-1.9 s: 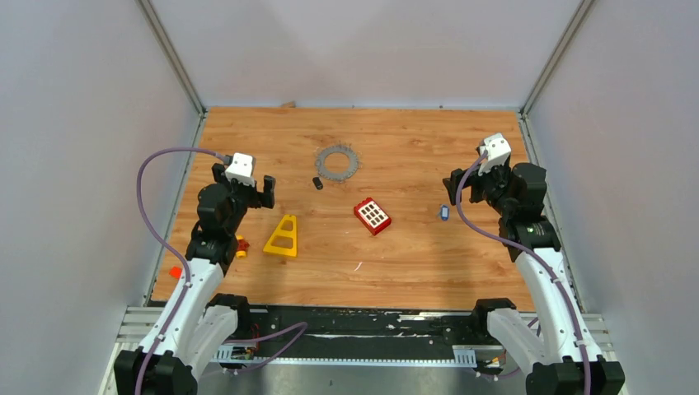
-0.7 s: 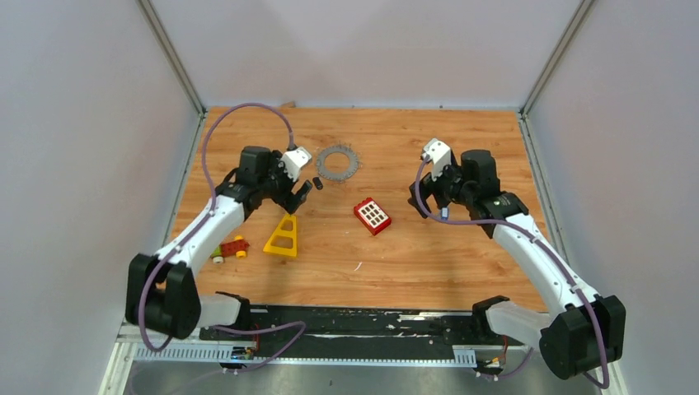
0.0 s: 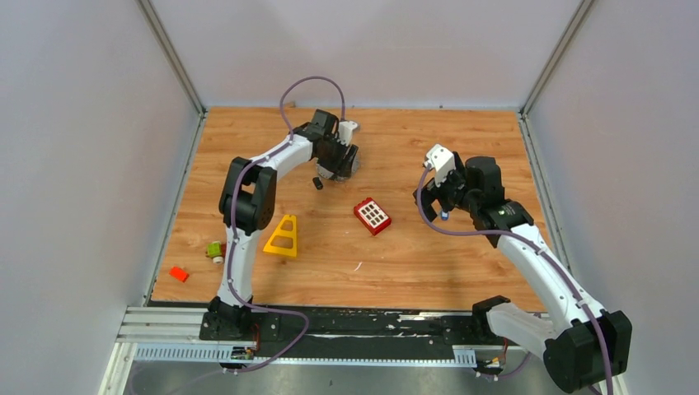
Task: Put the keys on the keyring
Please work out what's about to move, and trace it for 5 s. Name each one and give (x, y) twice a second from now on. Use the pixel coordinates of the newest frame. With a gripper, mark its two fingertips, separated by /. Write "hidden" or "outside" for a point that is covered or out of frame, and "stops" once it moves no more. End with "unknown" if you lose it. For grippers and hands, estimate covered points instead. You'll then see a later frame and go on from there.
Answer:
large metal keyring: (336, 163) (336, 163) (336, 163) (337, 166) (340, 178) (348, 210) (356, 241) (353, 238) (359, 243) (363, 248) (362, 249)
robot's left gripper: (338, 169)/(350, 176) (342, 172)/(351, 176) (346, 172)/(354, 176) (350, 176)/(350, 176) (337, 171)/(337, 171) (335, 190)/(335, 190) (350, 211)/(350, 211) (355, 220)/(355, 220) stops
robot's right gripper: (416, 202)/(440, 178) (417, 204)/(440, 180) (417, 205)/(440, 181) (417, 205)/(440, 182) (412, 204)/(433, 176) (383, 212)/(390, 182) (364, 222)/(364, 200) (361, 223)/(360, 210) (357, 222)/(357, 217) stops

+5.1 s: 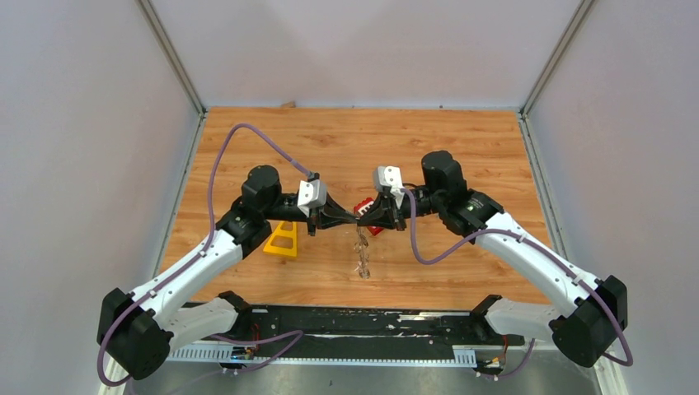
large metal keyring: (362, 250) (362, 241) (362, 239) (355, 247) (361, 245) (362, 247) (355, 245) (354, 229) (362, 244) stops

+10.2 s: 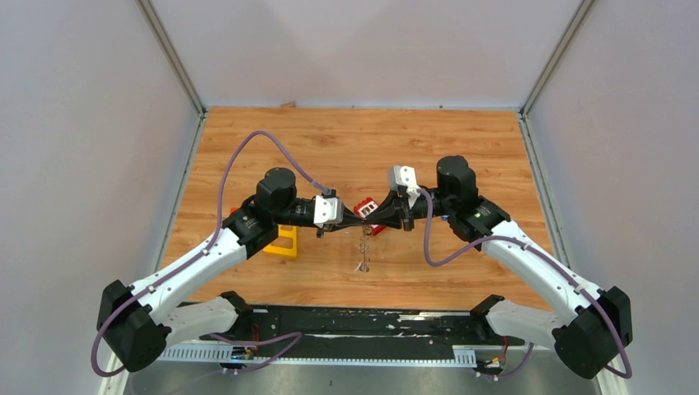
large metal keyring: (365, 247) (364, 245) (362, 245) (352, 242) stops
robot's left gripper: (364, 222)/(364, 223) (365, 222)/(365, 222) (364, 222)/(364, 222) (352, 224)/(352, 224) stops
robot's right gripper: (364, 221)/(364, 220) (365, 221)/(365, 220) (365, 220)/(365, 218) (377, 216)/(380, 194) (418, 199)/(432, 184) (433, 203)/(444, 195) (438, 209)/(446, 203) (440, 206)/(443, 203) (441, 202)/(442, 202) (427, 212)/(427, 211) (425, 216)/(428, 214)

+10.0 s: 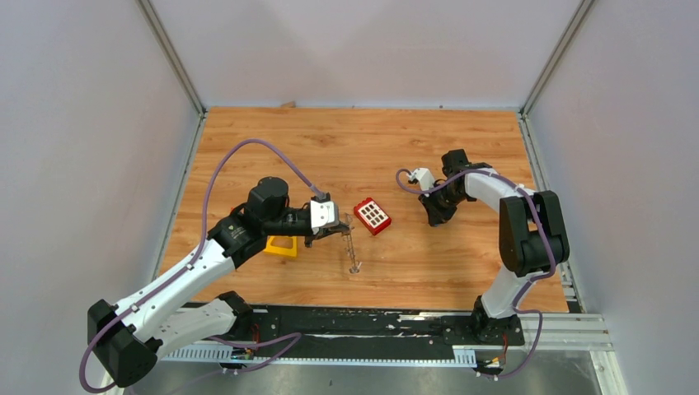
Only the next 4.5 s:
large metal keyring: (351, 243) (351, 243) (353, 235) (358, 223) (362, 226) (363, 230) (360, 237) (363, 241) (364, 243) (370, 244)
key with blue tag: hidden (418, 223) (407, 217) (387, 209) (378, 214) (375, 216) (378, 218) (377, 221) (374, 223) (371, 225)
robot's left gripper: (348, 229)/(348, 229) (348, 229)/(348, 229) (350, 222)/(350, 222) (355, 206)/(355, 206) (359, 206)/(359, 206) (361, 213)/(361, 213) (355, 219)/(355, 219) (361, 217)/(361, 217) (363, 221)/(363, 221) (365, 224)/(365, 224)
robot's right gripper: (431, 224)/(432, 223) (429, 220)/(429, 220) (414, 209)/(414, 208) (387, 204)/(387, 203) (377, 211)/(377, 210) (374, 211)/(374, 210) (380, 213)/(380, 212) (376, 217)/(376, 217) (374, 220)/(374, 219) (372, 223)/(372, 223)

